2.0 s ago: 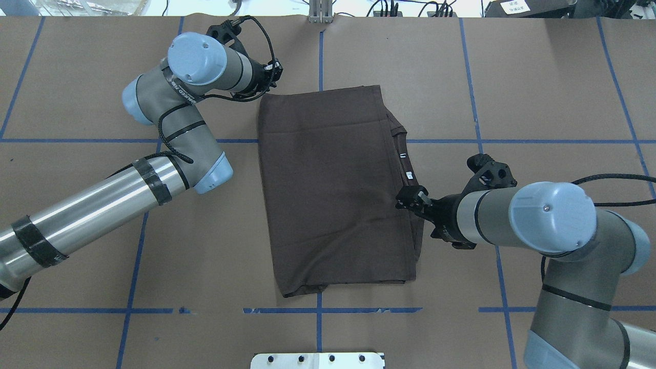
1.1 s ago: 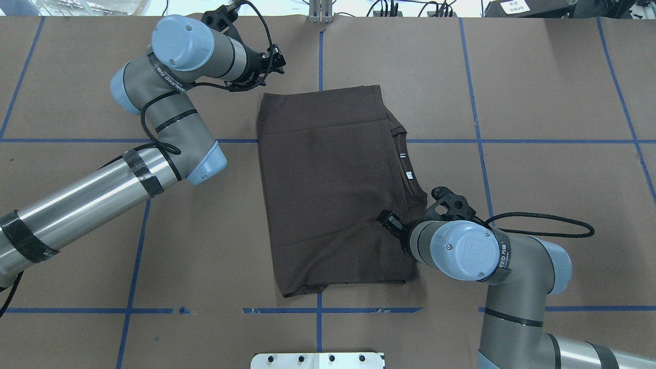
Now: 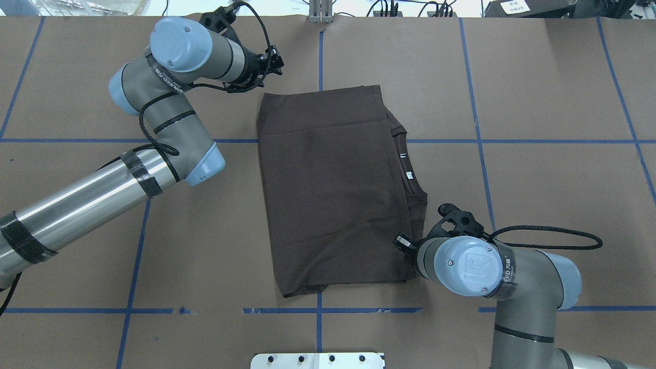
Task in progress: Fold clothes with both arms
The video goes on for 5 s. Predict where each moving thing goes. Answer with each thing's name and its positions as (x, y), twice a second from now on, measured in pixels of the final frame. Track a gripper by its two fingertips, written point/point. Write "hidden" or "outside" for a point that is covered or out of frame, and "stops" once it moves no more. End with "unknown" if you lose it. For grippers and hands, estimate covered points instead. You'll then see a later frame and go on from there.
dark brown T-shirt: (337, 190) (337, 194) (337, 199) (338, 202) (338, 203) (338, 203) (338, 203) (338, 203) (338, 203) (338, 205) (340, 210)
robot's left gripper: (263, 83)/(280, 72) (262, 90)/(279, 79) (262, 147)/(278, 135) (257, 232)/(275, 219) (263, 290)/(282, 277) (269, 315)/(286, 304) (271, 306)/(287, 296) (270, 305)/(286, 295) (275, 306)/(279, 303) (280, 306)/(280, 305) (287, 305)/(288, 305)
robot's right gripper: (407, 251)/(416, 258) (409, 254)/(410, 255) (405, 262)/(406, 263) (406, 271)/(407, 272) stops

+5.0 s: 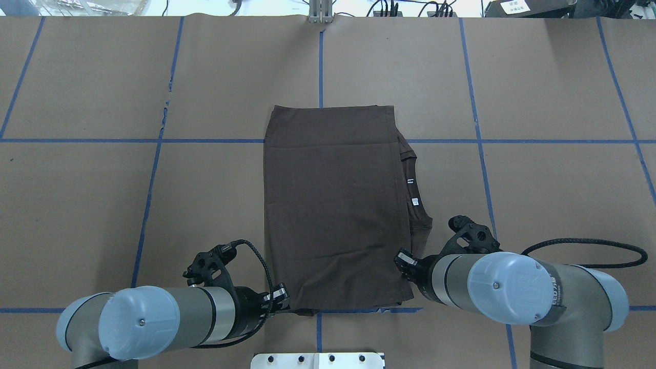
dark brown T-shirt: (339, 209) (346, 226) (349, 193) (350, 176) (348, 168) stops
robot's left gripper: (287, 306)/(288, 305) (277, 307)/(278, 307) (284, 235)/(285, 234) (273, 162)/(273, 161) (264, 140)/(264, 139) (278, 118)/(278, 117) (278, 116)/(279, 115) (264, 95)/(280, 83) (262, 105)/(278, 94) (287, 147)/(287, 147) (295, 142)/(296, 142)
robot's right gripper: (406, 274)/(408, 275) (415, 286)/(416, 287) (420, 211)/(421, 212) (402, 131)/(403, 132) (393, 112)/(394, 113) (399, 105)/(400, 106) (404, 113)/(406, 115) (396, 82)/(414, 100) (397, 71)/(423, 99) (397, 74)/(423, 101) (395, 78)/(421, 105)

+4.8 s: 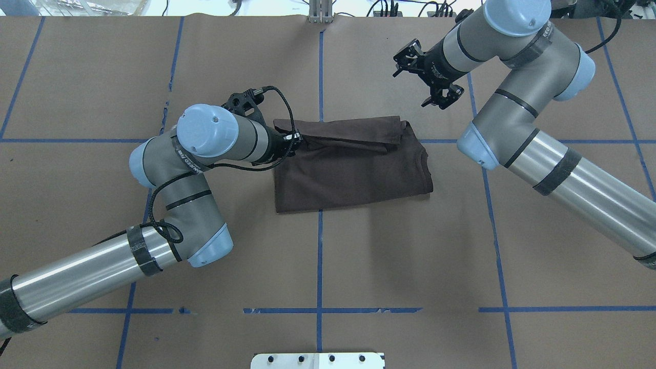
dark brown T-shirt: (350, 164) (349, 163) (348, 162) (348, 162) (348, 162) (350, 160) (356, 146) (365, 134) (372, 124) stops
robot's left gripper: (292, 151)/(293, 151) (298, 102)/(299, 101) (284, 56)/(284, 56) (275, 35)/(275, 35) (223, 27)/(224, 26) (209, 26)/(209, 26) (204, 22)/(205, 22) (199, 25)/(199, 24) (191, 31)/(191, 31) (185, 33)/(185, 32) (179, 37)/(179, 37)
robot's right gripper: (396, 76)/(422, 103) (397, 83)/(423, 110) (392, 91)/(419, 118) (355, 139)/(381, 165) (338, 149)/(362, 171) (347, 147)/(363, 160) (374, 112)/(374, 112) (389, 80)/(389, 80) (406, 64)/(406, 64) (412, 67)/(420, 71) (406, 54)/(435, 72)

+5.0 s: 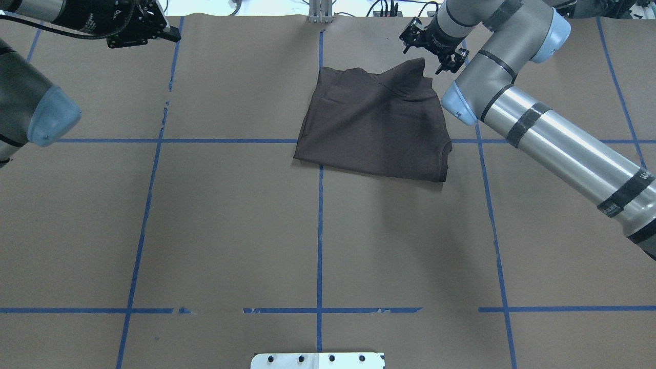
dark brown T-shirt: (376, 122) (376, 122) (376, 122) (377, 121) (385, 115) (391, 109) stops
robot's left gripper: (179, 37)/(179, 36) (173, 43)/(173, 43) (171, 44)/(172, 43) (172, 44)/(173, 43) (171, 42)/(172, 42) (170, 42)/(170, 42) (168, 47)/(168, 46) (138, 63)/(147, 57) (56, 74)/(70, 74) outside outside
robot's right gripper: (406, 54)/(434, 72) (405, 77)/(435, 99) (393, 92)/(409, 103) (392, 106)/(392, 106) (420, 84)/(420, 84) (434, 47)/(434, 47) (440, 42)/(440, 42) (498, 63)/(500, 65) (595, 87)/(606, 94) (642, 122)/outside outside

